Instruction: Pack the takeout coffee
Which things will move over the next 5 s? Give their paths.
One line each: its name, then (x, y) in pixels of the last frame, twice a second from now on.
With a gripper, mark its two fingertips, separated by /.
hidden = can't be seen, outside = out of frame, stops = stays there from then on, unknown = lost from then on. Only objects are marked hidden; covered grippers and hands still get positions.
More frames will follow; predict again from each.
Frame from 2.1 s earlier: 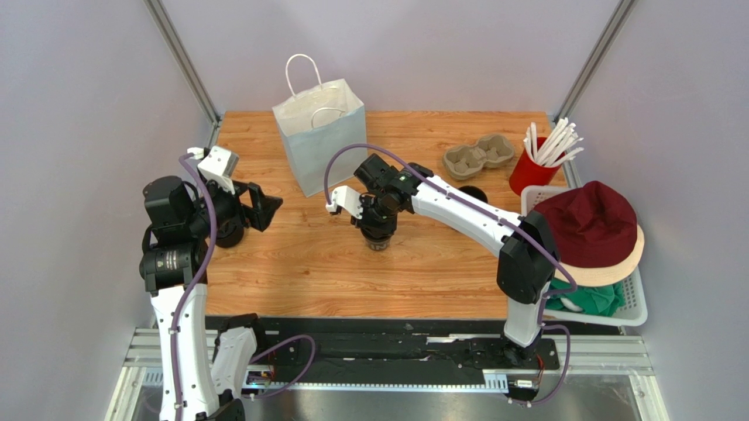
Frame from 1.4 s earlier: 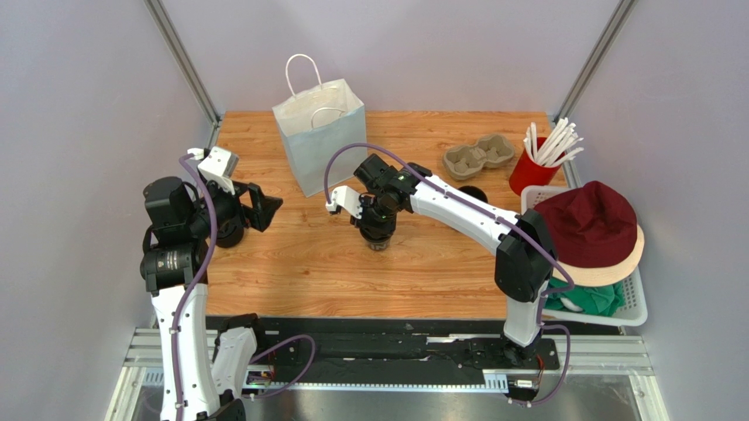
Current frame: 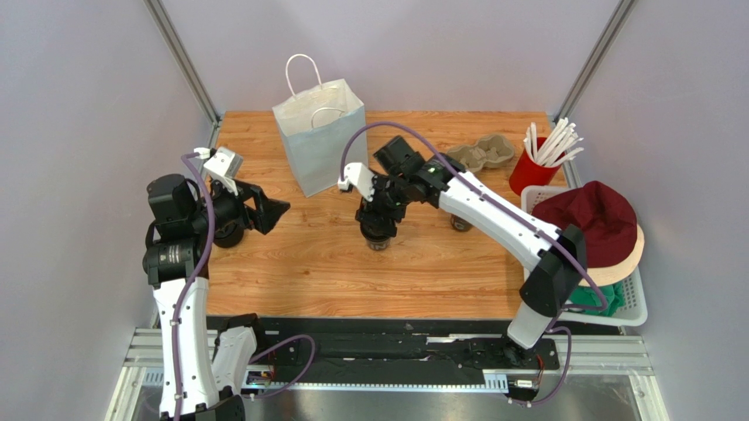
robot's left gripper: (261, 188)/(288, 202) (319, 201)/(340, 214) (348, 208)/(368, 219) (359, 211)/(379, 221) (360, 210)/(380, 220) (361, 213)/(381, 223) (360, 213)/(379, 224) (361, 206)/(379, 218) (360, 200)/(378, 214) stops
robot's right gripper: (376, 232)/(382, 205) (405, 226)/(420, 201) (405, 225)/(421, 205) (407, 226)/(423, 206) (409, 225)/(425, 205) (410, 224)/(425, 205) stops

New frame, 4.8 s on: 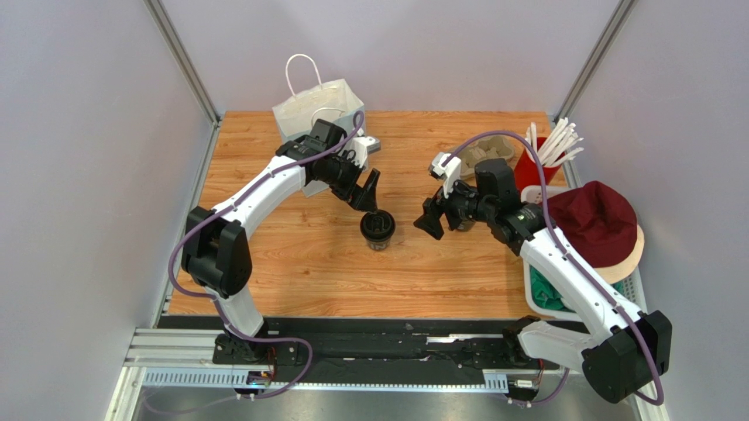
robot's left gripper: (358, 196)/(377, 210) (359, 204)/(377, 217) (360, 213)/(376, 224) (367, 217)/(377, 225) stops
robot's right gripper: (414, 224)/(430, 202) (415, 223)/(430, 202) (415, 223)/(430, 202) (413, 225)/(428, 204) (400, 222)/(411, 208) (394, 219)/(400, 213) (392, 215)/(397, 210) (391, 215)/(395, 212) stops

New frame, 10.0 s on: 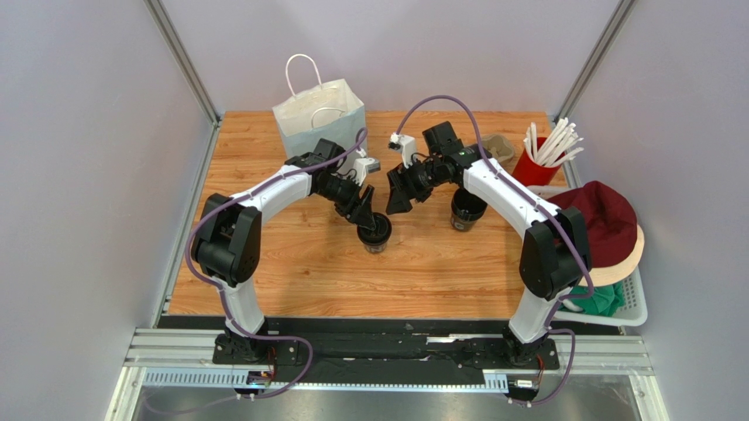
robot's right gripper: (387, 213)/(400, 201) (386, 223)/(399, 212) (383, 226)/(395, 218) (390, 214)/(398, 211) (386, 214)/(392, 212) (380, 217)/(387, 215) (382, 217)/(386, 215) (380, 219)/(386, 217) (380, 219)/(389, 212) (382, 211)/(392, 200) (389, 228)/(397, 211)

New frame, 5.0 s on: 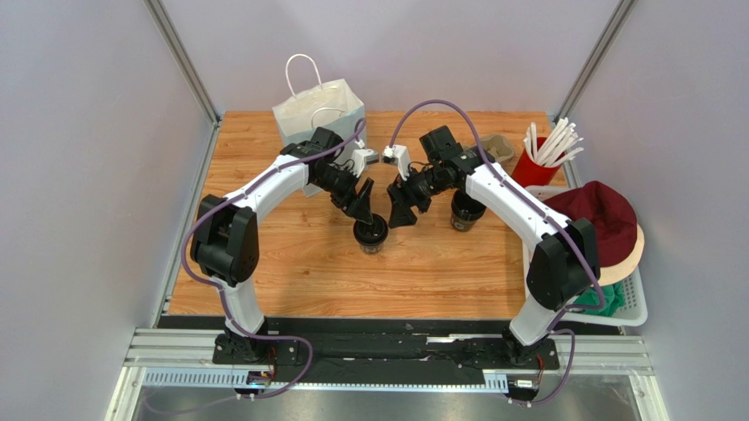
coffee cup with black lid: (370, 233) (370, 233) (370, 233) (371, 233) (374, 233) (378, 235) (379, 238) stops
robot's left gripper: (361, 211)/(373, 222) (335, 205)/(348, 214) (336, 219)/(349, 226) (336, 218)/(349, 224) (336, 217)/(349, 224) (339, 218)/(351, 223) (355, 219)/(366, 225) (359, 223)/(369, 227) (363, 223)/(372, 228) stops
robot's right gripper: (389, 226)/(398, 211) (372, 250)/(377, 228) (367, 243)/(370, 229) (367, 245)/(368, 239) (372, 243)/(372, 242) (380, 244)/(380, 243) (382, 251)/(382, 250) stops

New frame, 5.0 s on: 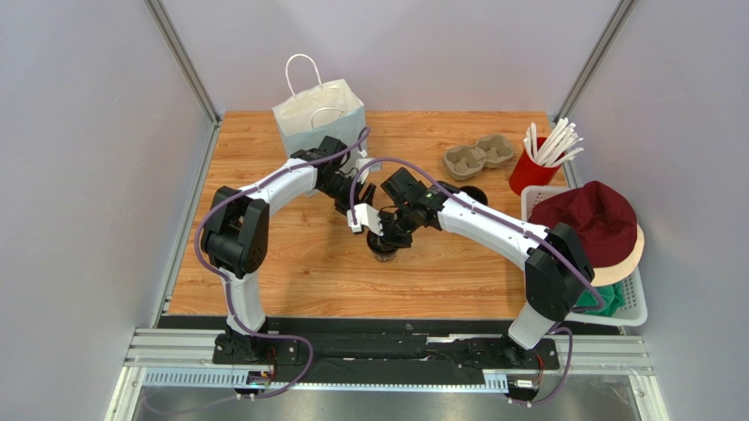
robot's left gripper: (365, 222)/(375, 228) (367, 222)/(377, 229) (371, 205)/(383, 214) (367, 223)/(379, 233) (374, 224)/(385, 236) (375, 229)/(385, 239) stops
robot's right gripper: (383, 250)/(383, 249) (384, 253)/(383, 240) (387, 223)/(389, 210) (399, 211)/(406, 203) (395, 220)/(400, 214) (394, 225)/(399, 220) (395, 227)/(399, 222) (395, 229)/(399, 225) stops

